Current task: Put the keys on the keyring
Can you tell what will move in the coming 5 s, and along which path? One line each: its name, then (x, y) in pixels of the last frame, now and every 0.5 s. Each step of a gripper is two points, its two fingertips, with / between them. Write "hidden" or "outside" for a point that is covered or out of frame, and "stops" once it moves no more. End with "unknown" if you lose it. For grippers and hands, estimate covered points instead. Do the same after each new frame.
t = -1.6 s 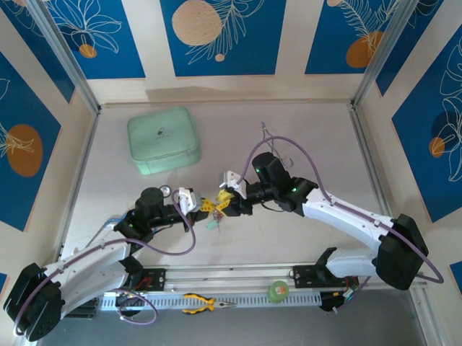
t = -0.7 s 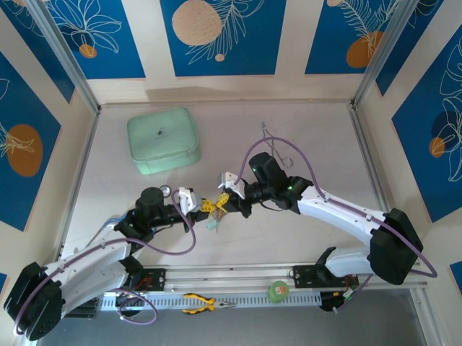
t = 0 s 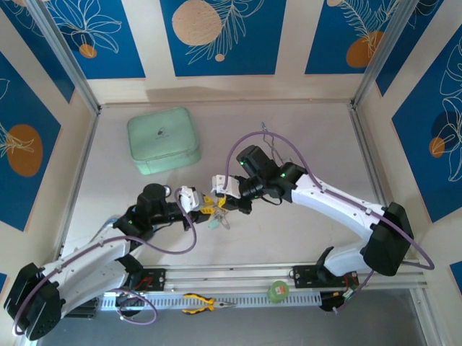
key with green tag: (214, 223) (212, 224) (212, 223) (214, 222) (222, 223) (221, 223) (222, 225) stops
key with yellow tag: (220, 203) (219, 205) (221, 203) (223, 202) (223, 202) (221, 205) (226, 201) (229, 204) (228, 208) stops
robot's right gripper: (220, 204)/(220, 204) (219, 207)/(219, 207) (222, 208)/(223, 202) (221, 204)/(221, 203) (222, 203)/(222, 203) (221, 207)/(221, 207) (224, 205)/(224, 198) (224, 207)/(226, 199) (228, 209)/(227, 200) (224, 207)/(224, 206) (225, 211)/(224, 205)

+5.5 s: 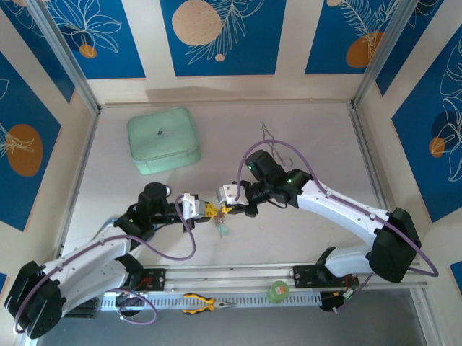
key with green tag: (223, 228) (222, 227) (221, 227) (219, 227) (222, 226) (224, 225) (224, 224) (222, 224) (212, 222) (229, 219) (223, 222)
key with red tag: (221, 218) (221, 219) (219, 220) (217, 221) (219, 219) (221, 217) (221, 217) (220, 217) (208, 220) (224, 220) (217, 223)
robot's right gripper: (224, 209)/(223, 209) (226, 211)/(226, 211) (224, 210)/(223, 205) (221, 208)/(221, 207) (223, 208)/(223, 207) (222, 209)/(222, 209) (227, 209)/(227, 204) (225, 206)/(225, 204) (224, 207)/(224, 207) (225, 205)/(225, 199) (222, 203)/(222, 203)

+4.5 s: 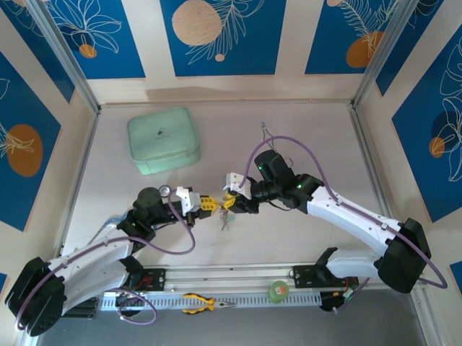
key with green tag: (229, 219) (223, 222) (224, 222) (225, 222) (226, 222) (226, 224) (224, 222) (225, 221) (218, 224) stops
key with red tag: (224, 220) (217, 223) (217, 223) (216, 222) (216, 221) (219, 224) (214, 222) (214, 220) (207, 223) (219, 221) (218, 219)

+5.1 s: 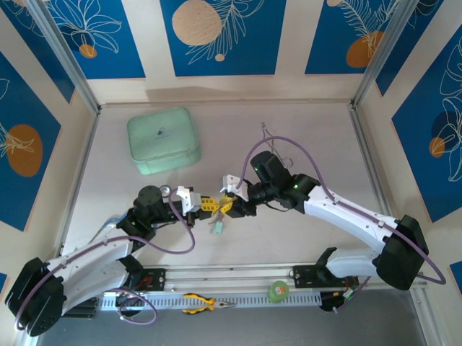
metal keyring holder plate: (217, 218) (219, 218) (223, 221) (225, 220) (222, 219) (220, 210) (224, 211) (229, 213) (233, 214) stops
key with green tag: (219, 226) (225, 219) (220, 231) (223, 223) (221, 222) (219, 217) (219, 209) (218, 200) (217, 193) stops
key with red tag: (217, 218) (223, 216) (217, 226) (215, 228) (216, 222) (214, 217) (222, 208) (230, 199) (236, 192) stops
key with yellow tag: (226, 208) (227, 211) (228, 209) (228, 207) (225, 205) (216, 197) (230, 205) (244, 214) (255, 221) stops
robot's left gripper: (219, 206)/(219, 206) (220, 206)/(220, 206) (220, 205)/(220, 205) (219, 208)/(219, 208) (215, 199)/(219, 213) (165, 165)/(190, 179) (164, 168)/(191, 175) (165, 168)/(192, 174) (172, 175)/(197, 179) (177, 178)/(202, 182) (176, 179)/(200, 184)
robot's right gripper: (222, 210)/(222, 203) (226, 214)/(226, 205) (224, 210)/(225, 207) (226, 204)/(226, 204) (227, 202)/(227, 202) (205, 184)/(205, 183) (243, 206)/(243, 205) (271, 226)/(271, 220) (251, 203)/(255, 201) (250, 199)/(256, 196) (250, 226)/(248, 219)

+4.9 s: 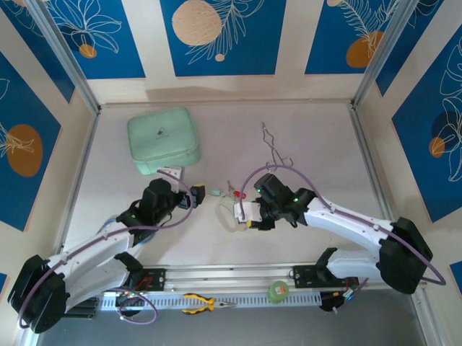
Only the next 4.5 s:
metal keyring holder plate: (233, 214) (233, 214) (233, 214) (229, 213) (225, 212) (223, 213) (224, 218) (222, 221) stops
key with green tag: (217, 193) (217, 193) (217, 193) (217, 193) (217, 194) (219, 200) (219, 207) (219, 208) stops
key with red tag: (236, 192) (236, 192) (236, 192) (236, 192) (234, 193) (232, 196) (232, 203) hidden hidden hidden
key with yellow tag: (255, 221) hidden hidden hidden hidden (230, 211) (229, 211) stops
robot's left gripper: (176, 180)/(200, 185) (176, 177)/(200, 183) (176, 177)/(200, 183) (175, 176)/(199, 183) (181, 167)/(200, 179) (201, 176)/(206, 186) (214, 201)/(216, 210) (219, 203)/(219, 211) (219, 209)/(219, 209) (219, 209)/(219, 209)
robot's right gripper: (250, 221)/(249, 215) (252, 232)/(249, 225) (252, 228)/(250, 225) (250, 224)/(250, 224) (236, 217)/(236, 217) (229, 210)/(229, 210) (226, 211)/(226, 211) (224, 210)/(224, 209) (222, 209)/(222, 209) (228, 210)/(228, 203)

